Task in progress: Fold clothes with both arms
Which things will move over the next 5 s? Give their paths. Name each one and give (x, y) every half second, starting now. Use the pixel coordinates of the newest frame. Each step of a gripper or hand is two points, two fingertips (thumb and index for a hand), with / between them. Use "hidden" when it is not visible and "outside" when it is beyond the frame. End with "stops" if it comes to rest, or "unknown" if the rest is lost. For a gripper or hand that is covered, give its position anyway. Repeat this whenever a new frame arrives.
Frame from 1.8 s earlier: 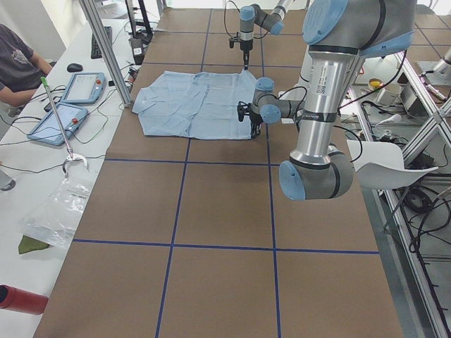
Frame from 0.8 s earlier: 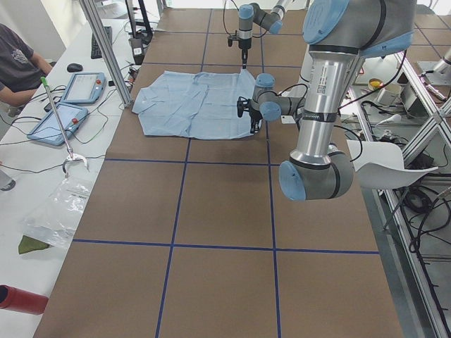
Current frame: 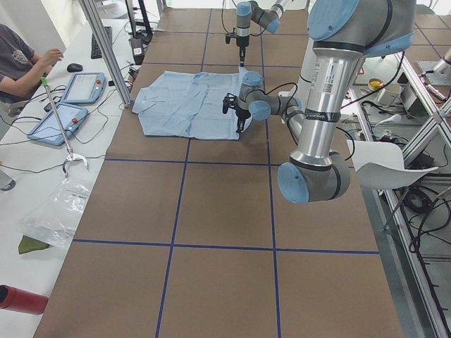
light blue shirt: (195, 105) (194, 104) (192, 104) (190, 103) (188, 103) (182, 103) (177, 103) (174, 103) stops
human hand: (60, 60)/(63, 55) (70, 67)/(76, 64) (76, 71)/(85, 69) stops
robot's left gripper: (238, 132)/(238, 132) (238, 131)/(238, 131) (240, 125)/(240, 125) (240, 122)/(240, 122) (224, 111)/(224, 111) (194, 113)/(194, 113) (172, 119)/(172, 119) (161, 126)/(161, 126) (157, 126)/(157, 126) stops
robot's right gripper: (242, 67)/(242, 67) (239, 64)/(239, 64) (239, 62)/(239, 62) (236, 58)/(236, 58) (222, 52)/(222, 52) (200, 50)/(200, 50) (182, 53)/(182, 53) (173, 54)/(173, 54) (171, 55)/(171, 55) (170, 56)/(170, 56) (168, 57)/(173, 53)

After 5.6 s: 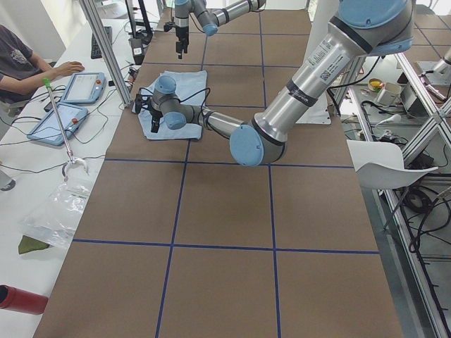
light blue shirt: (173, 105) (173, 105) (173, 105) (173, 105) (173, 105) (173, 105) (186, 97) (202, 87) (216, 82) (227, 83) (233, 84)
human hand: (76, 70)/(85, 68) (63, 63)/(67, 57) outside outside outside outside outside outside outside outside outside
robot's left gripper: (153, 131)/(154, 116) (154, 128)/(154, 113) (154, 128)/(154, 113) (154, 129)/(155, 113) (154, 129)/(155, 113) (154, 129)/(155, 113) (154, 127)/(155, 111) (156, 125)/(157, 109) (157, 125)/(158, 109) (159, 124)/(160, 108) (179, 119)/(177, 103)
robot's right gripper: (181, 59)/(186, 54) (198, 69)/(201, 63) (201, 74)/(204, 67) (201, 75)/(204, 70) (202, 74)/(203, 72) (203, 73)/(203, 73) (212, 67)/(212, 67) (232, 53)/(232, 53) (264, 52)/(264, 52) (279, 58)/(278, 58) (253, 56)/(249, 54)

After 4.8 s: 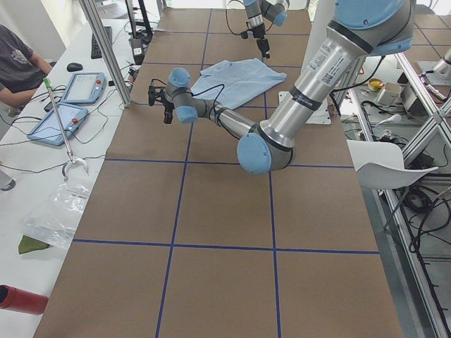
light blue shirt: (233, 84) (233, 84) (233, 84) (233, 84) (233, 84) (233, 84) (232, 85) (229, 87) (226, 89) (217, 92) (208, 95)
robot's left gripper: (167, 122)/(167, 106) (193, 114)/(190, 99) (208, 115)/(203, 101) (216, 117)/(211, 104) (217, 118)/(213, 106) (217, 117)/(214, 108) (215, 112)/(215, 112) (207, 113)/(207, 113) (183, 109)/(183, 109) (158, 104)/(158, 104) (152, 97)/(152, 96)
robot's right gripper: (267, 59)/(264, 58) (238, 51)/(236, 49) (231, 48)/(229, 46) (230, 48)/(229, 46) (230, 49)/(228, 46) (229, 49)/(228, 46) (229, 49)/(228, 46) (229, 49)/(227, 46) (228, 49)/(227, 46) stops

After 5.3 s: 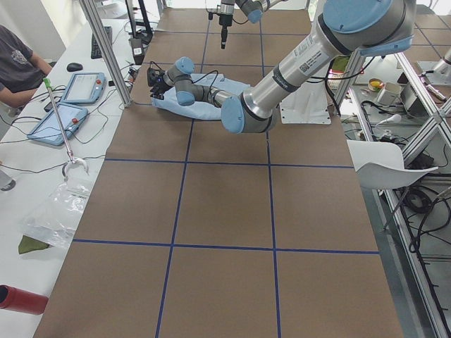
robot's left gripper: (152, 95)/(152, 93) (153, 100)/(152, 85) (171, 109)/(169, 94) (212, 115)/(208, 100) (242, 119)/(235, 106) (249, 118)/(241, 106) (249, 119)/(242, 108) (249, 119)/(243, 109) (249, 118)/(244, 110) (248, 116)/(246, 113) (247, 113)/(247, 113)

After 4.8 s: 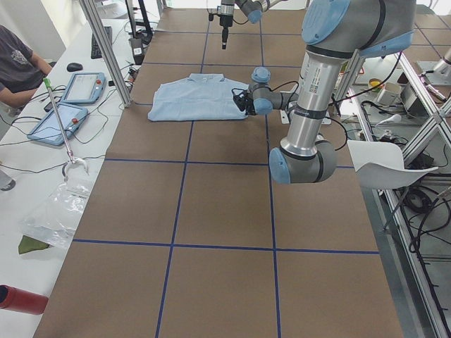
robot's right gripper: (224, 50)/(225, 47) (227, 56)/(229, 52) (233, 75)/(238, 69) (236, 85)/(241, 78) (238, 89)/(243, 81) (240, 91)/(245, 82) (241, 91)/(245, 83) (242, 91)/(245, 85) (243, 90)/(245, 86) (243, 89)/(244, 87) (242, 86)/(242, 86)

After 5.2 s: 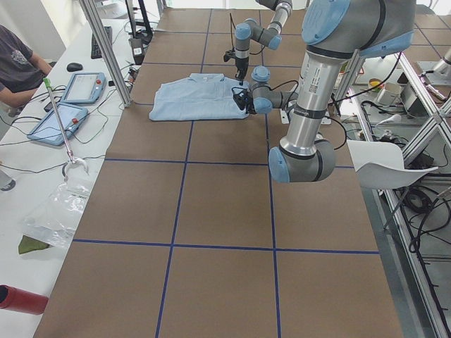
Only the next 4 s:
light blue shirt: (200, 99) (201, 98) (214, 98) (229, 98) (228, 100) (221, 103) (218, 103) stops
robot's left gripper: (247, 113)/(247, 113) (248, 110)/(248, 110) (260, 99)/(260, 99) (281, 90)/(281, 90) (273, 88)/(273, 88) (241, 95)/(241, 95) (215, 106)/(215, 106) (204, 112)/(204, 111) (203, 111)/(203, 111)
robot's right gripper: (242, 85)/(242, 85) (244, 82)/(244, 82) (252, 76)/(252, 76) (266, 70)/(266, 70) (256, 70)/(256, 70) (229, 70)/(229, 70) (209, 78)/(209, 78) (202, 81)/(202, 81) (198, 83)/(198, 83)

